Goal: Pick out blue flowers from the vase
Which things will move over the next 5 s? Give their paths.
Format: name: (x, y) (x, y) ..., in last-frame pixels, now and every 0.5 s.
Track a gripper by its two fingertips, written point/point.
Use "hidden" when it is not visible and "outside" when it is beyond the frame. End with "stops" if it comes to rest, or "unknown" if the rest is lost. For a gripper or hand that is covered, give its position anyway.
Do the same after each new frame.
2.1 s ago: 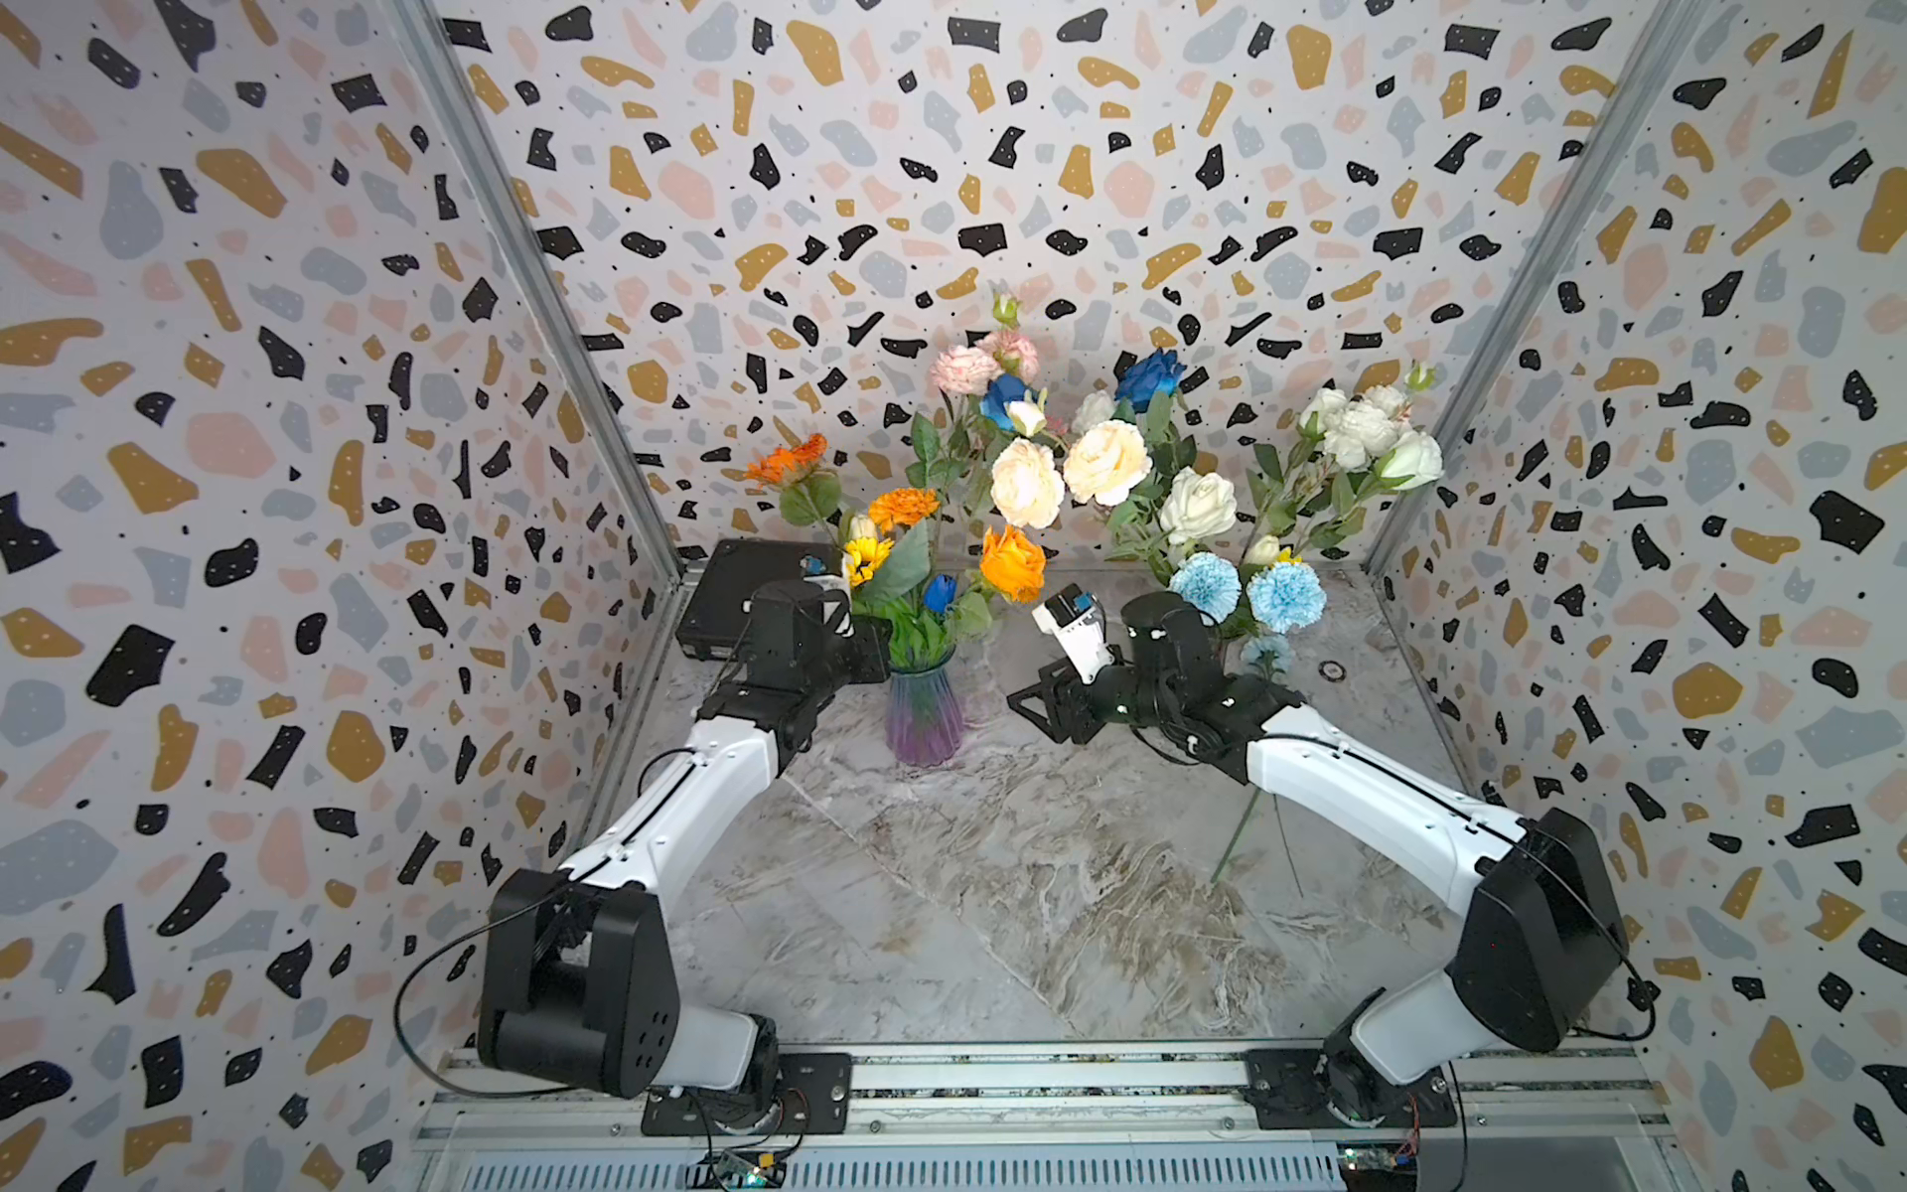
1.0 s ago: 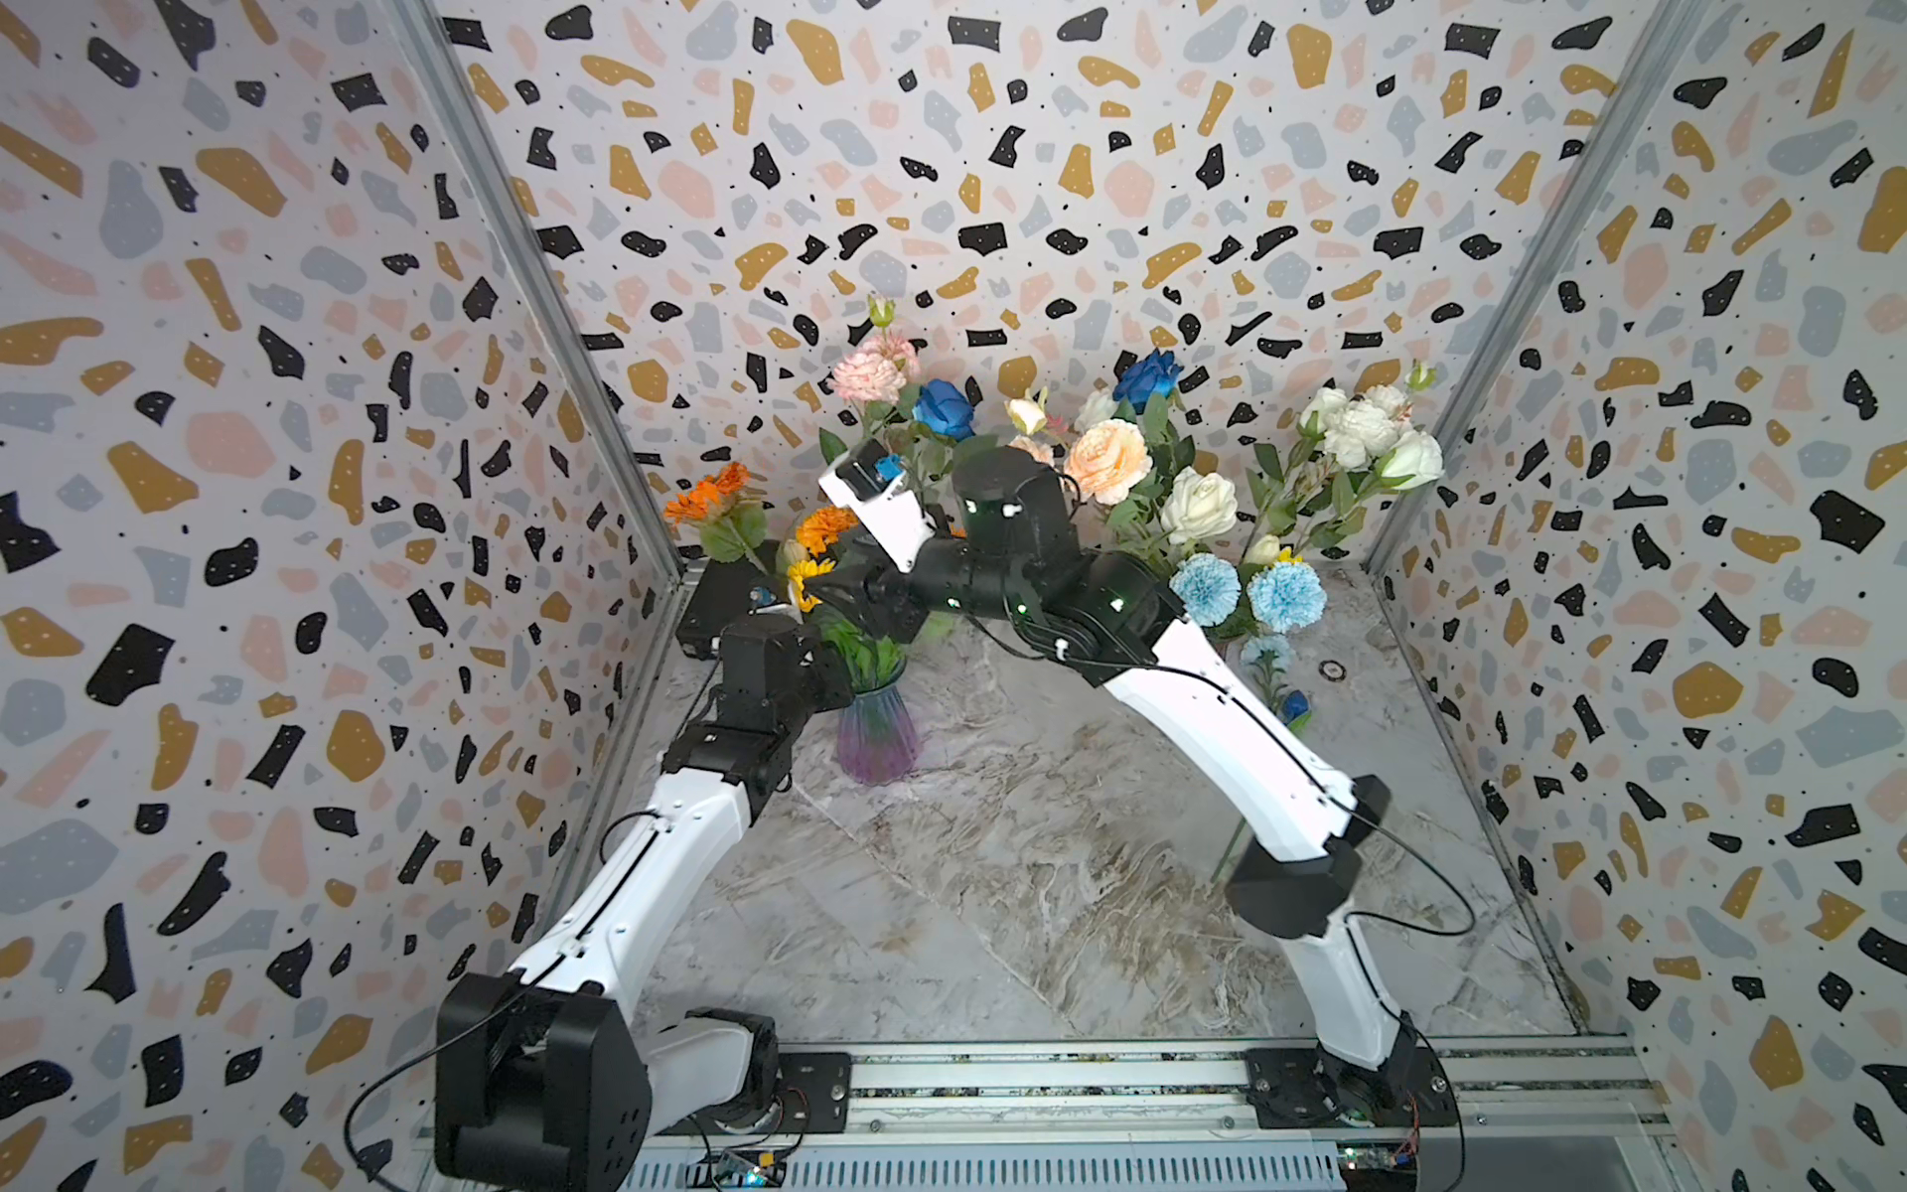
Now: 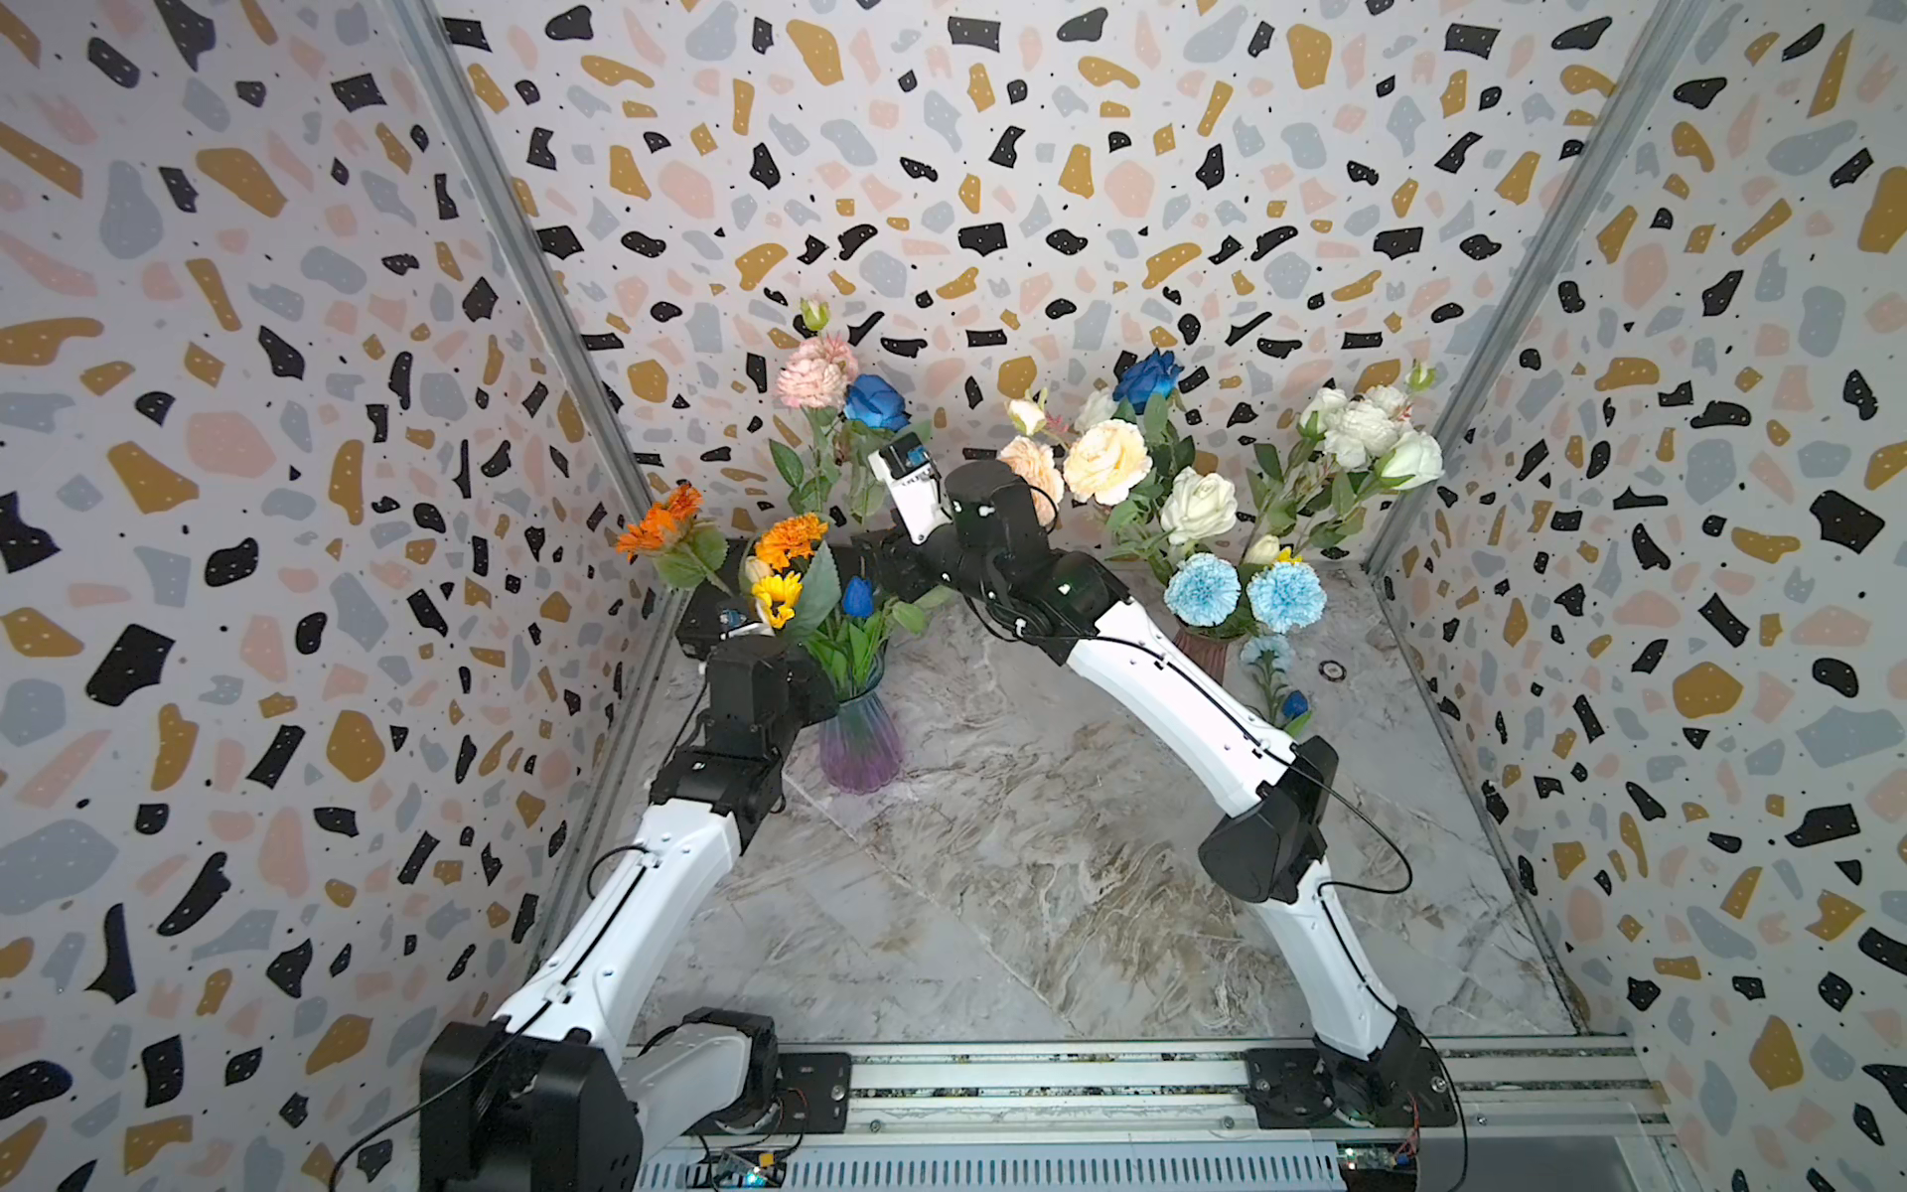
dark blue rose: (867, 513) (867, 513) (867, 513) (860, 512) (830, 502) (834, 449) (892, 341) (1081, 343) (1358, 417) (1591, 486) (1492, 610)
robot's right gripper: (857, 536)/(894, 513) (847, 541)/(879, 519) (838, 527)/(860, 512) (832, 529)/(849, 517) (827, 527)/(829, 526) (820, 470)/(821, 468) (820, 396)/(822, 393) (1051, 397)/(1054, 394) (1325, 489)/(1329, 488) (1508, 517)/(1512, 518) (1510, 594)/(1513, 596)

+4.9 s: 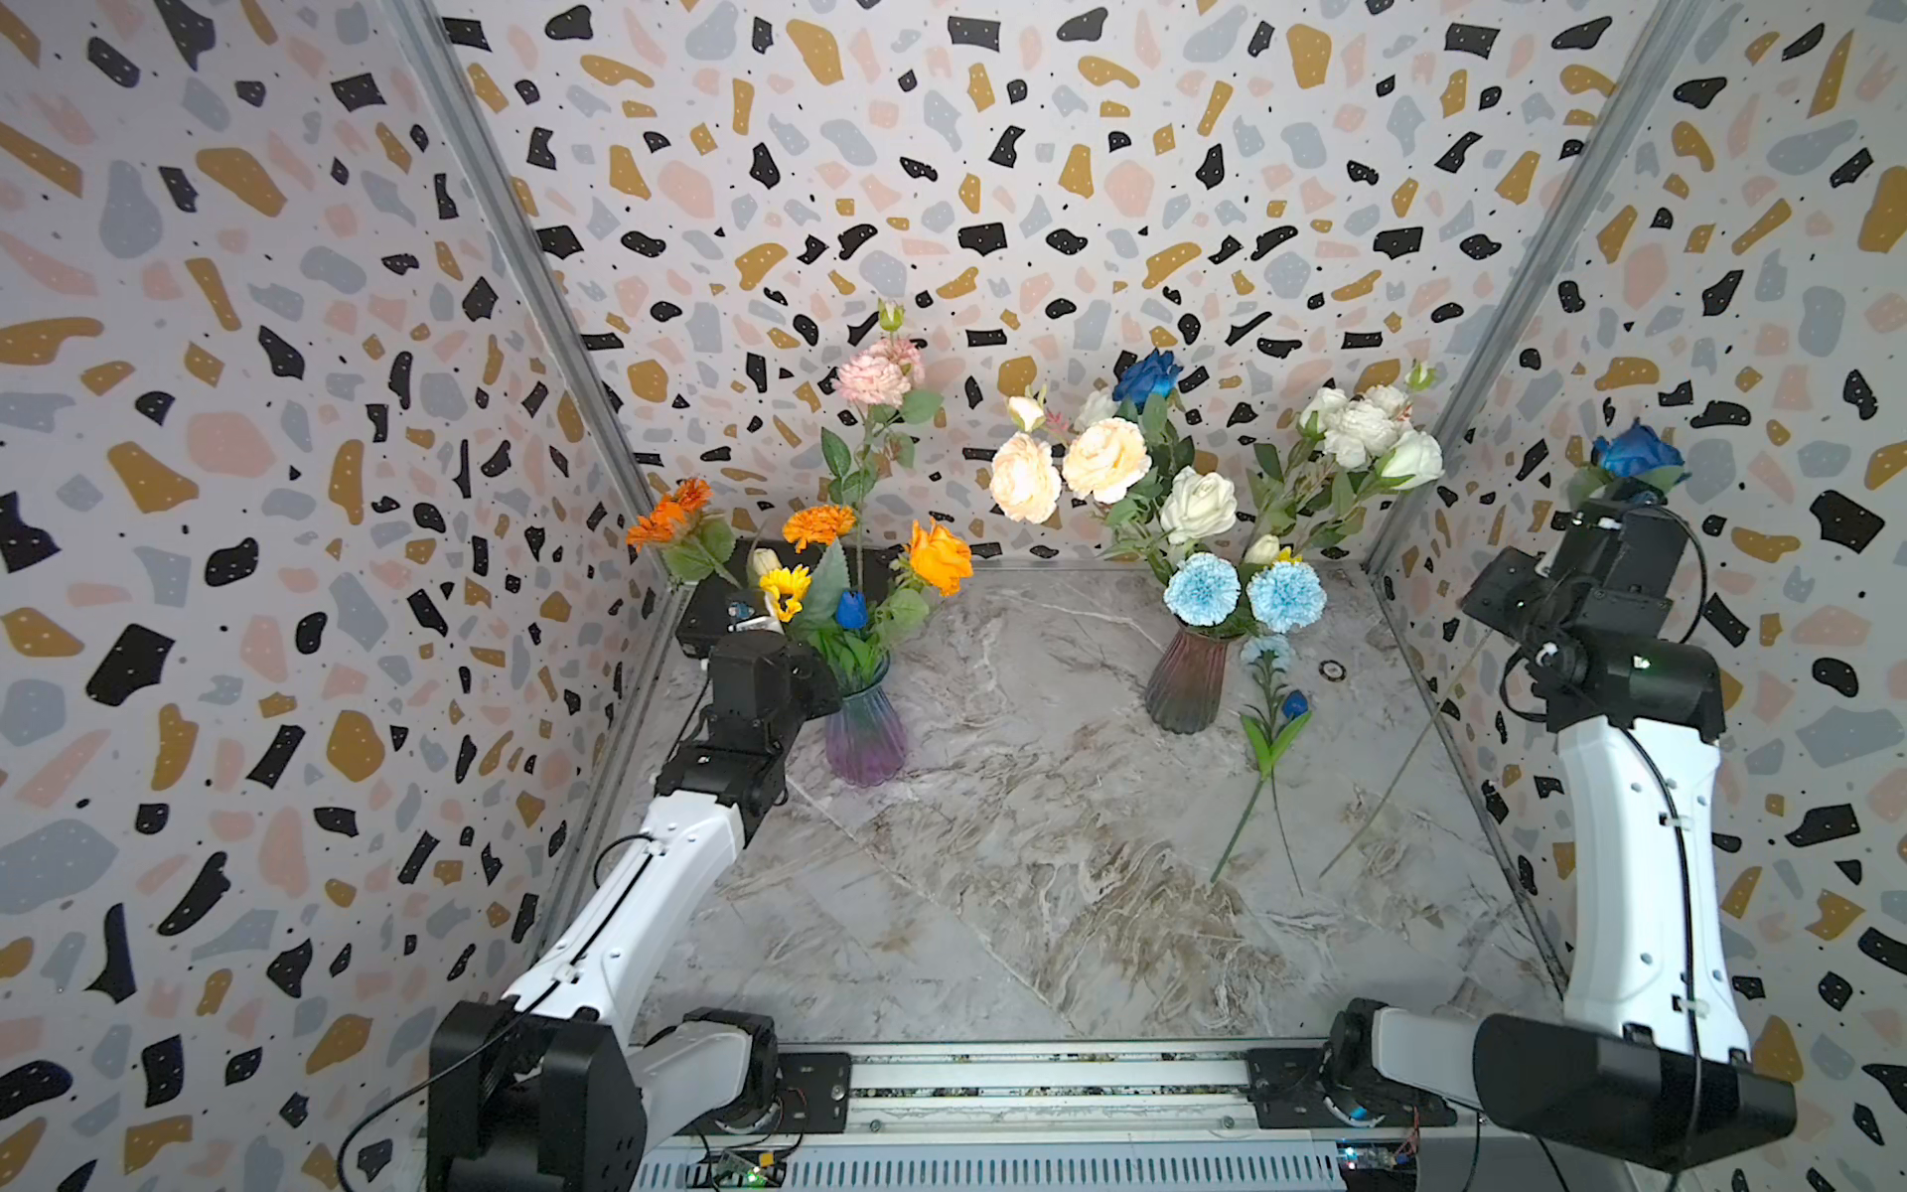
dark blue rose: (1520, 596) (1380, 668) (1342, 702) (1316, 719) stops
robot's right gripper: (1516, 582)/(1519, 584) (1384, 624)/(1385, 625) (1338, 649)/(1339, 651) (1309, 650)/(1312, 653) (1321, 649)/(1341, 660) (1288, 669)/(1319, 674) (1129, 816)/(1154, 799) (907, 724)/(926, 699) (832, 682)/(851, 659) (840, 654)/(862, 632) (841, 654)/(863, 632)

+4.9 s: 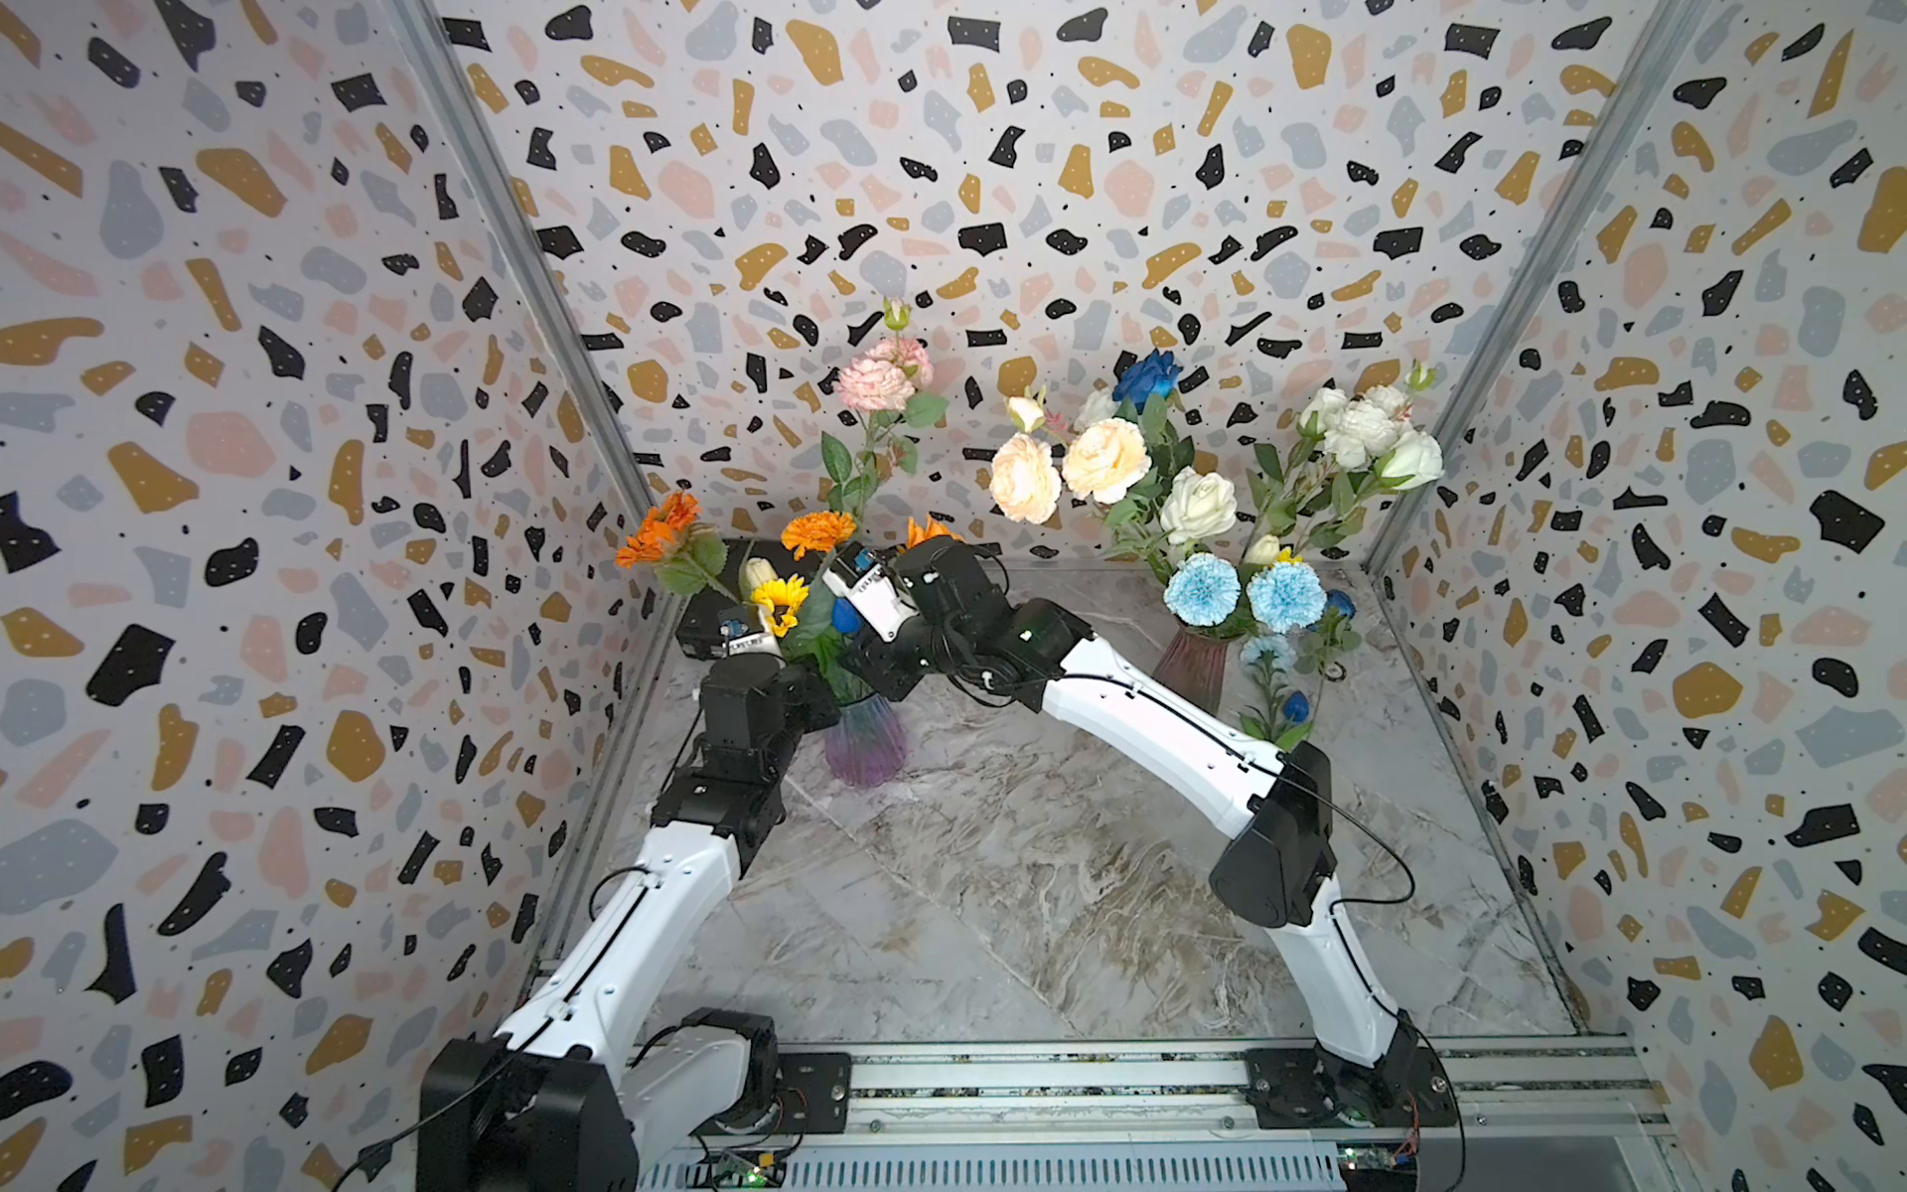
purple glass vase: (861, 727) (863, 720) (870, 703) (877, 683) (884, 663) stops
blue tulip: (846, 656) (850, 650) (858, 638) (881, 617) (904, 597) (963, 613) (1044, 640) (1126, 683) (1235, 733) (1324, 766) (1293, 756)
robot's left gripper: (799, 665)/(808, 662) (800, 663)/(809, 660) (807, 645)/(816, 642) (817, 618)/(826, 615) (824, 600)/(833, 597) (815, 604)/(840, 598) (820, 612)/(855, 605) (818, 609)/(857, 603) (867, 619)/(908, 618) (975, 630)/(1013, 638) (1091, 628)/(1125, 644)
robot's right gripper: (841, 657)/(863, 635) (841, 638)/(852, 629) (852, 624)/(854, 622) (852, 565)/(855, 563) (892, 538)/(895, 534) (951, 589)/(953, 586) (1031, 604)/(1034, 601) (1123, 651)/(1127, 649) (1295, 681)/(1299, 681) (1353, 730)/(1356, 731) (1327, 688)/(1329, 690)

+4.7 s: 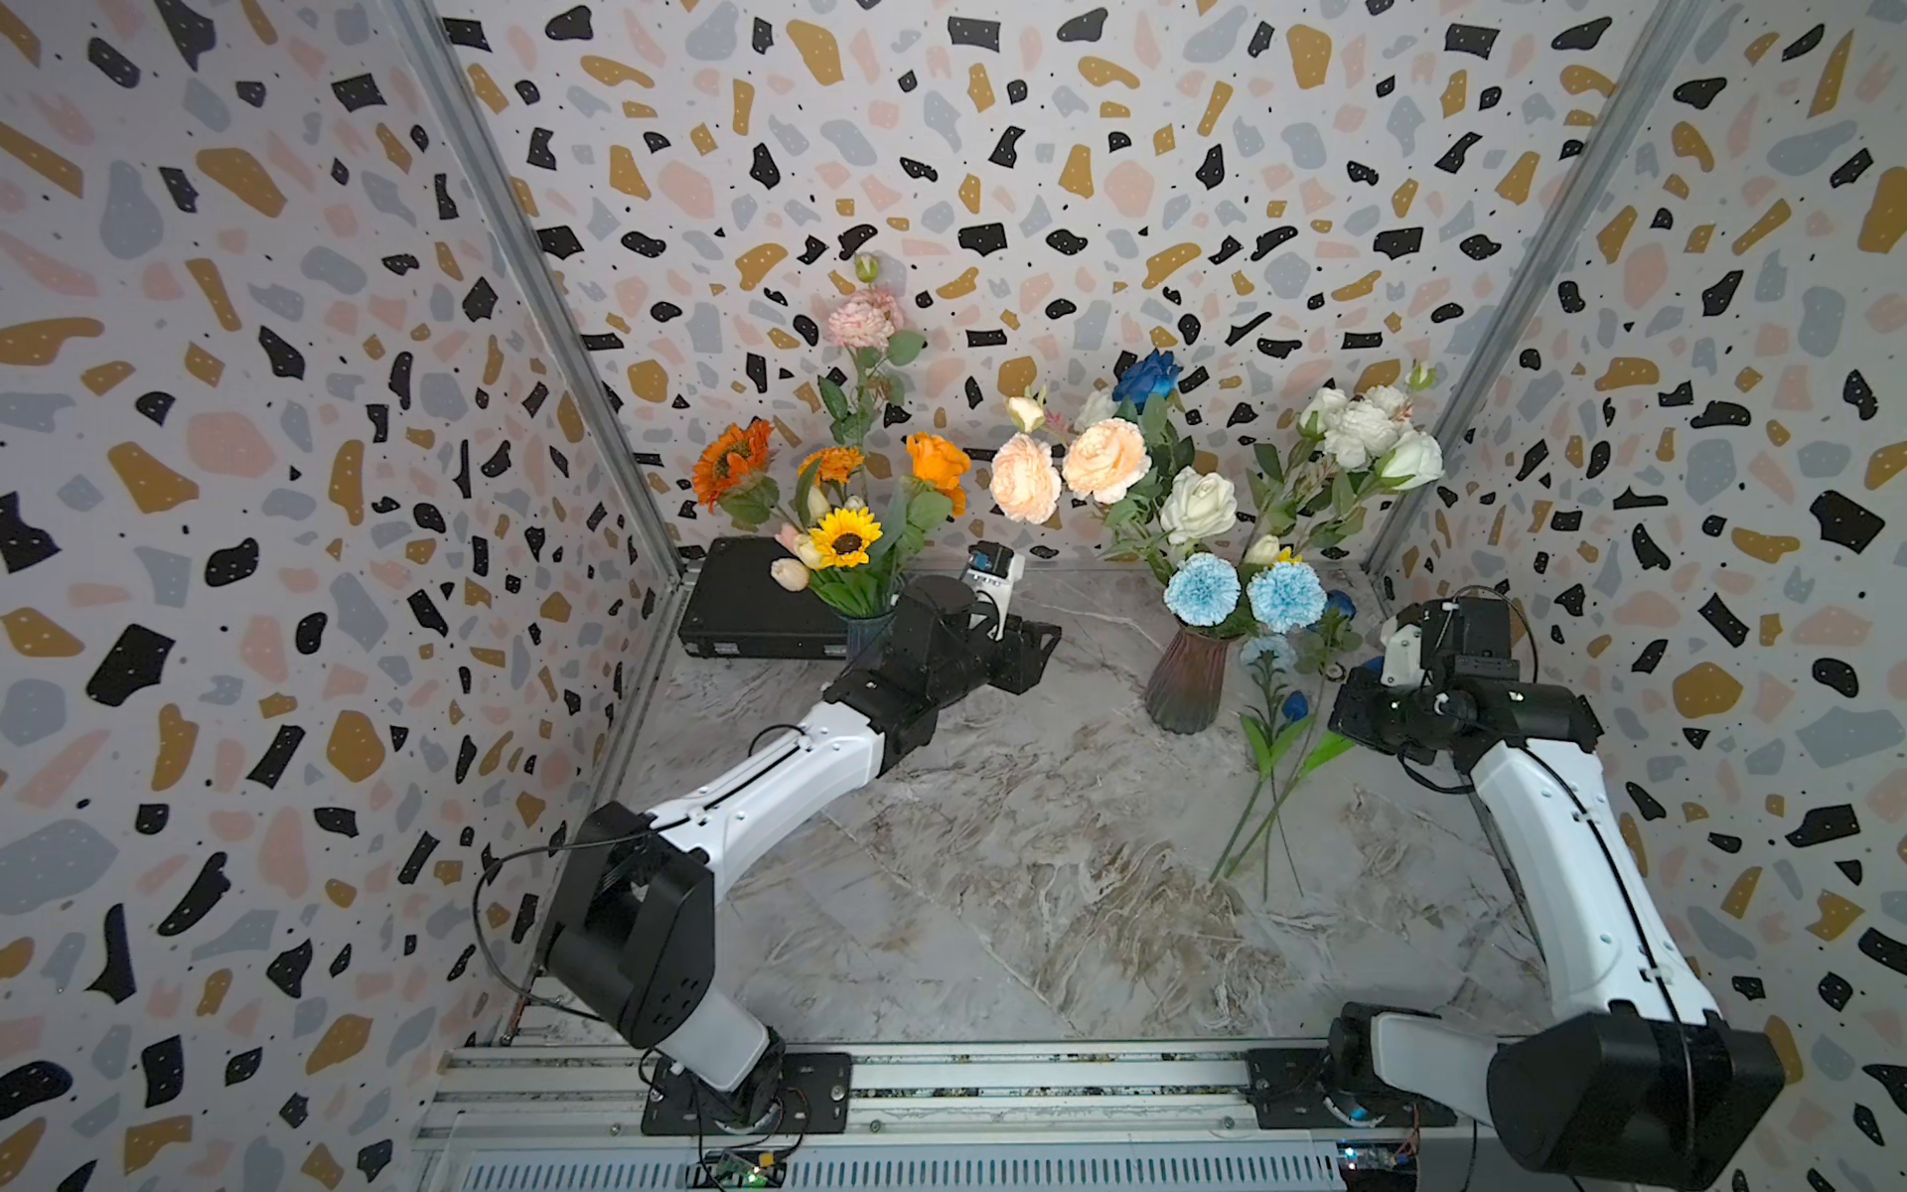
blue tulip: (1308, 760) (1283, 753) (1263, 748) stops
light blue carnation: (1260, 614) (1260, 614) (1260, 614) (1260, 614) (1263, 614) (1251, 590) (1249, 572) (1260, 551) (1342, 535) (1423, 519) (1437, 568)
robot's left gripper: (1025, 623)/(1061, 633) (1118, 624)/(1150, 640) (1149, 607)/(1179, 623) (1162, 606)/(1193, 622) (1175, 596)/(1208, 612) (1174, 594)/(1208, 609) (1174, 598)/(1208, 614) (1171, 597)/(1205, 612) (1167, 597)/(1201, 612) (1158, 612)/(1192, 626) (1142, 627)/(1177, 641)
robot's right gripper: (1338, 714)/(1341, 715) (1322, 669)/(1324, 670) (1304, 644)/(1327, 657) (1294, 642)/(1323, 654) (1248, 641)/(1274, 645) (1241, 584)/(1259, 586) (1227, 565)/(1243, 567) (1242, 537)/(1244, 537) (1294, 481)/(1296, 481) (1398, 461)/(1400, 461) (1451, 502)/(1454, 502)

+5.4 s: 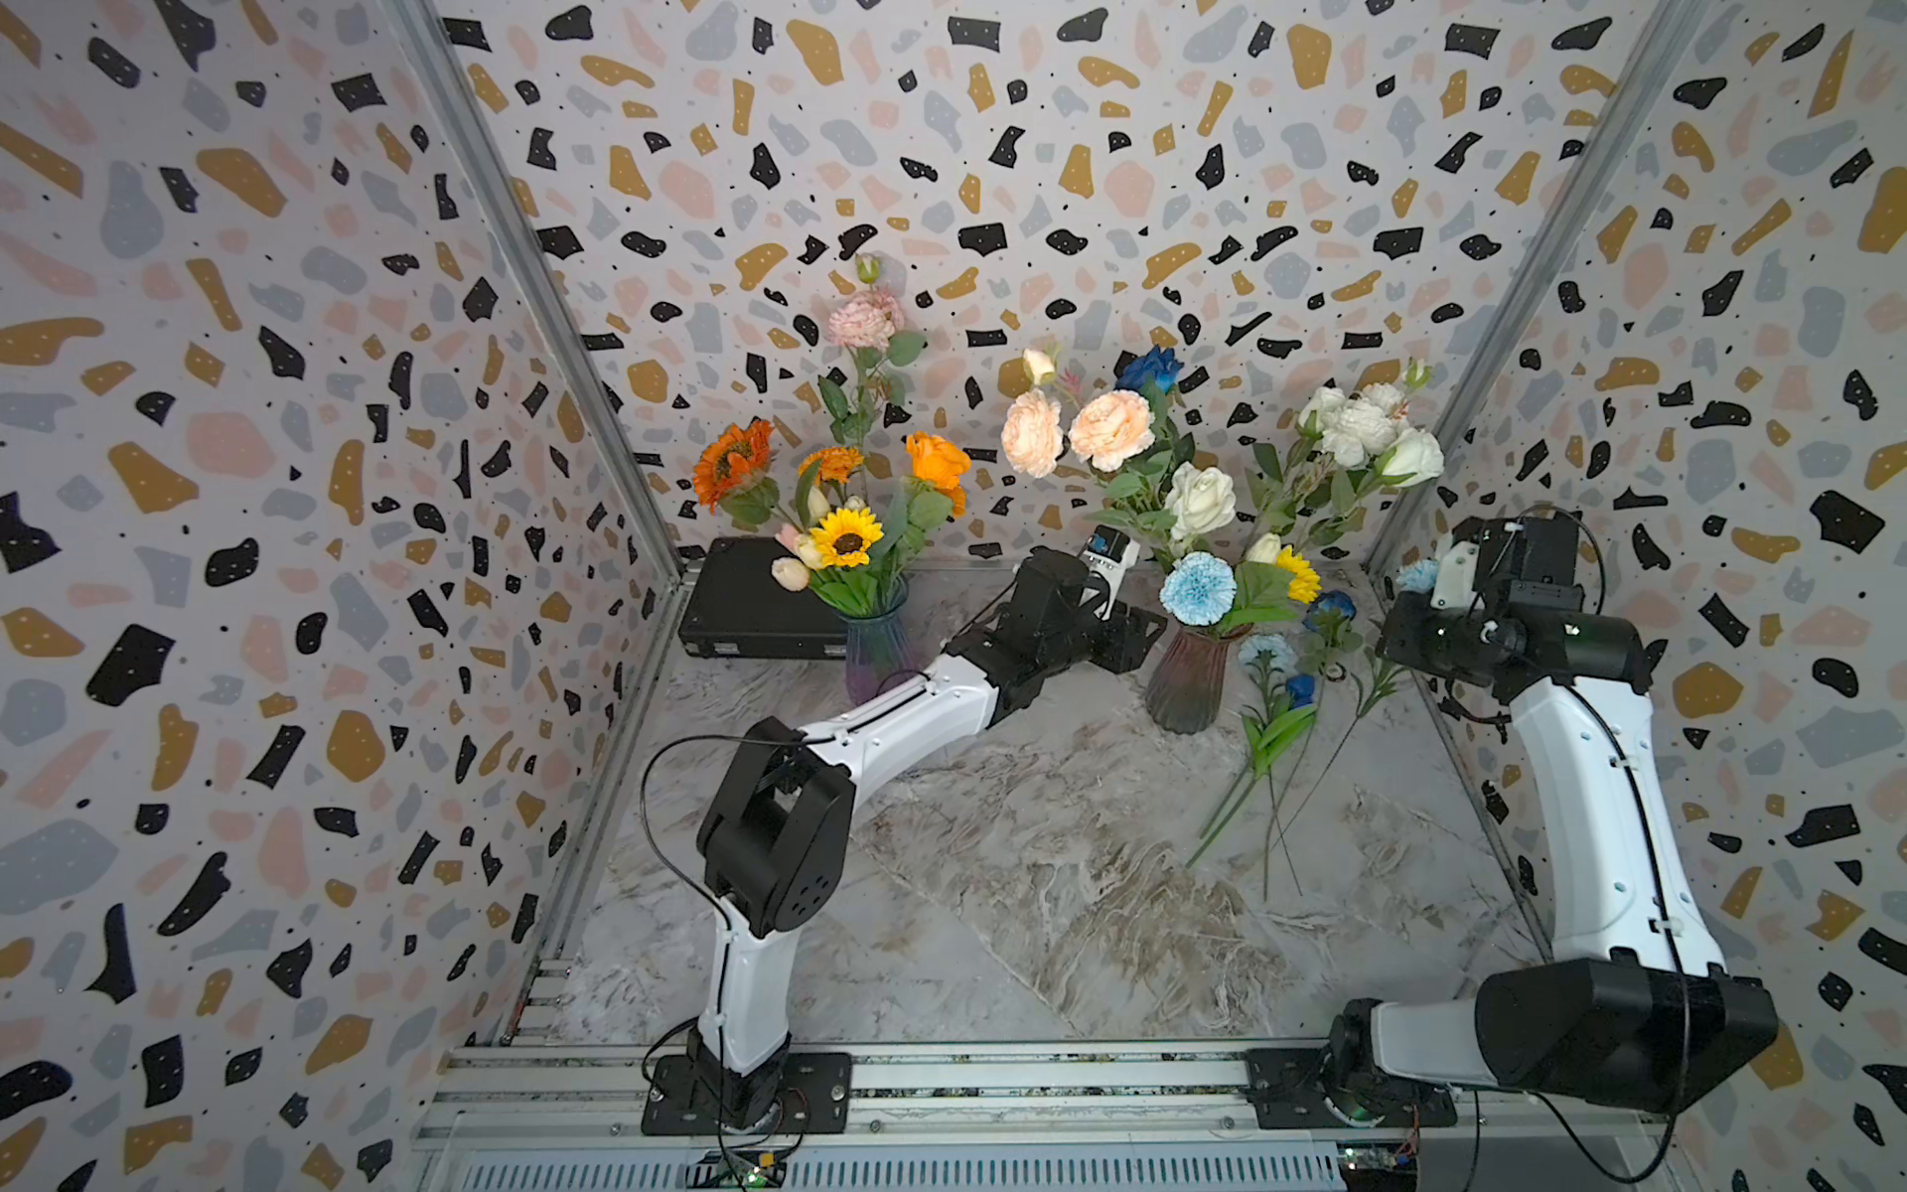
light blue carnation: (1368, 685) (1341, 699) (1314, 713) (1293, 725) stops
light blue carnation: (1198, 614) (1198, 614) (1198, 614) (1198, 614) (1198, 614) (1197, 613) (1195, 609) (1197, 601) (1198, 588) (1198, 576) (1173, 581)
robot's left gripper: (1130, 609)/(1167, 624) (1106, 594)/(1143, 606) (1090, 570)/(1125, 580) (1115, 552)/(1149, 563) (1143, 546)/(1177, 560) (1166, 523)/(1201, 538) (1163, 524)/(1199, 539) (1161, 527)/(1198, 542) (1160, 528)/(1197, 543) (1159, 527)/(1196, 543) (1131, 530)/(1168, 545)
robot's right gripper: (1394, 634)/(1395, 635) (1349, 667)/(1350, 667) (1320, 658)/(1324, 660) (1325, 631)/(1352, 645) (1289, 627)/(1323, 633) (1216, 654)/(1246, 648) (1185, 640)/(1213, 633) (1194, 608)/(1224, 601) (1184, 613)/(1209, 608) (1165, 612)/(1187, 608) (1143, 622)/(1160, 617)

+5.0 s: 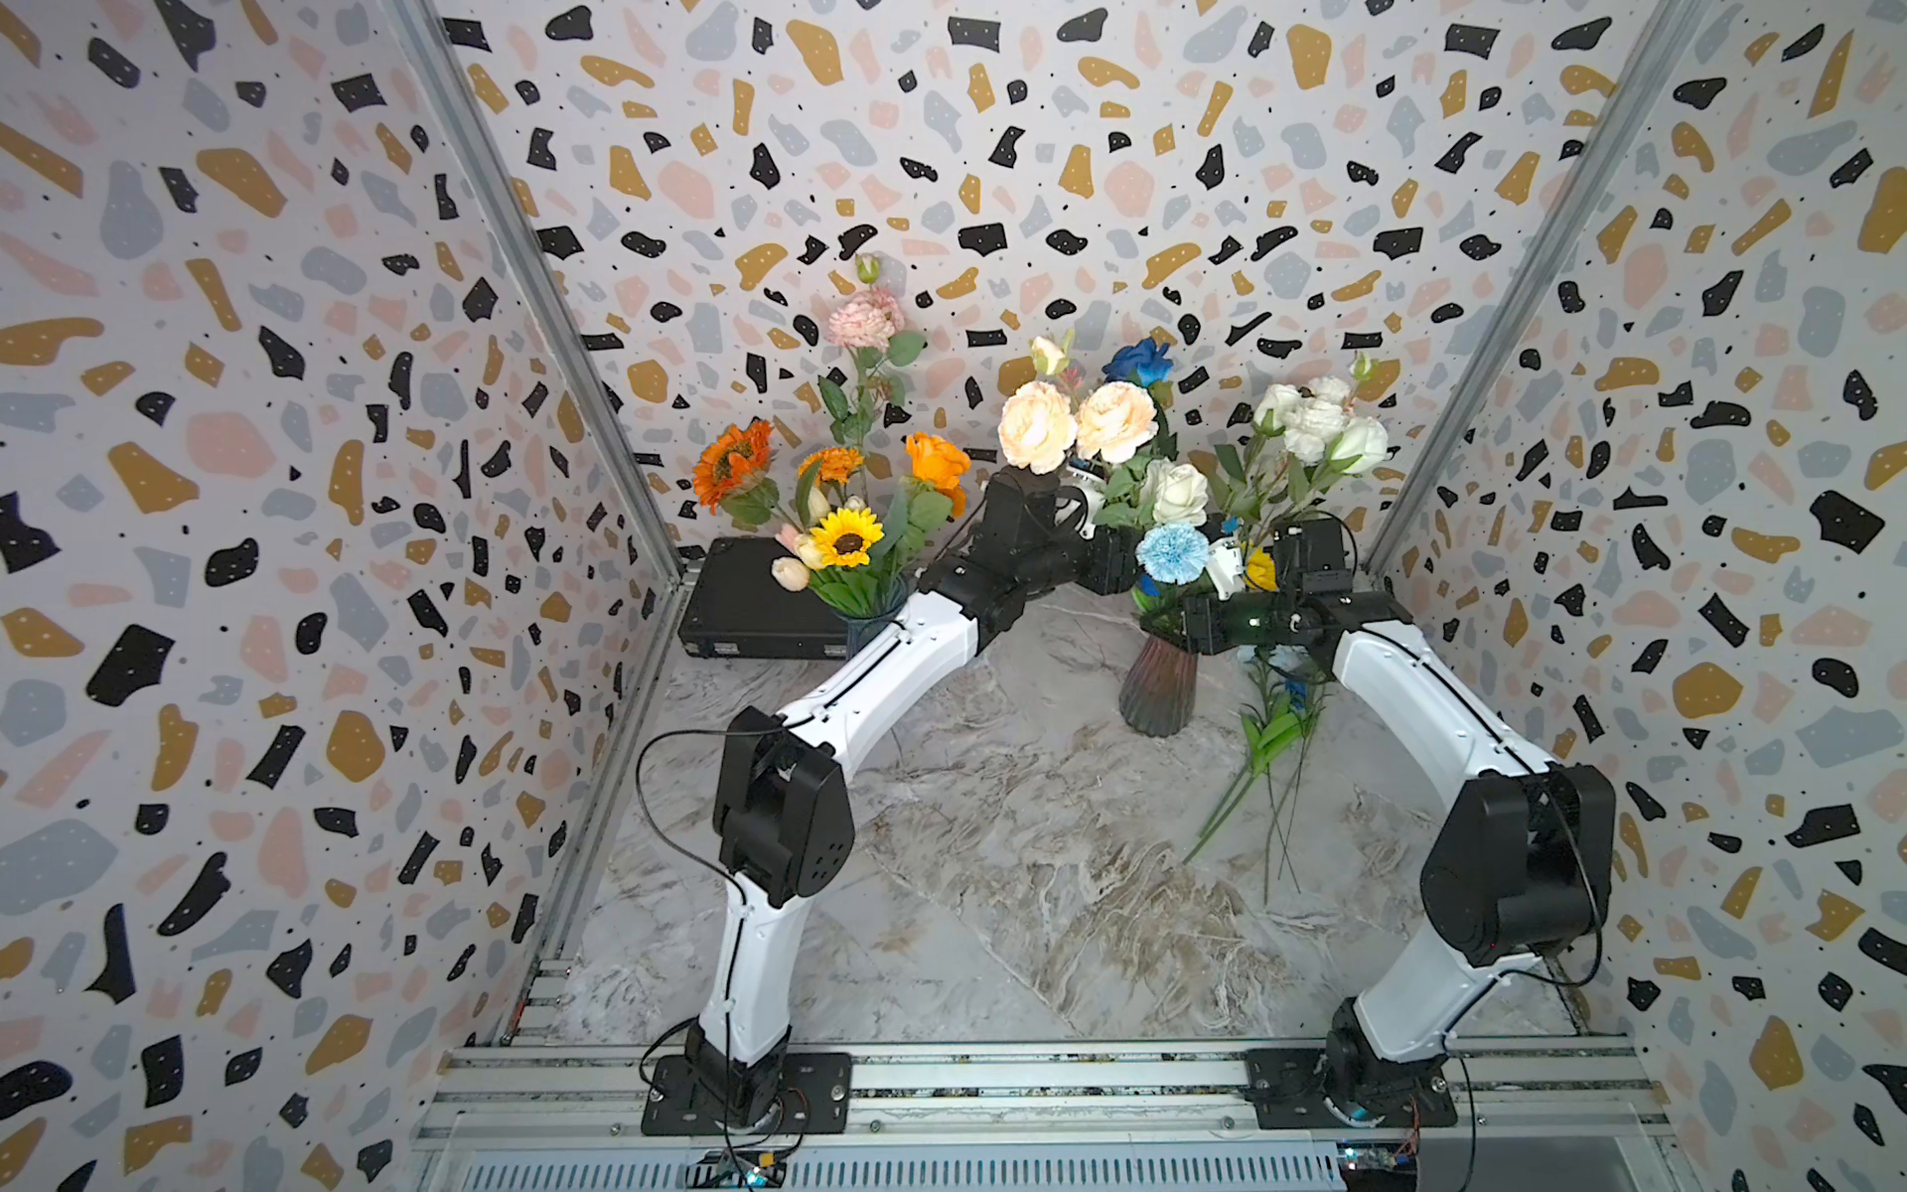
light blue carnation: (1171, 581) (1123, 597) (1117, 607) (1119, 604) (1129, 595) (1153, 577) (1187, 549) (1258, 550) (1322, 551) (1310, 599) (1302, 641)
brown ribbed glass vase: (1162, 679) (1126, 689) stops
robot's left gripper: (1129, 531)/(1166, 546) (1077, 545)/(1116, 563) (1055, 564)/(1095, 582) stops
robot's right gripper: (1140, 623)/(1157, 618) (1093, 641)/(1109, 634) (1089, 645)/(1108, 635) (1106, 614)/(1128, 600) (1118, 605)/(1123, 602) (1148, 574)/(1151, 572) (1195, 536)/(1196, 536) (1257, 560)/(1258, 559) (1327, 552)/(1328, 551) (1332, 584)/(1334, 584) (1322, 611)/(1323, 611)

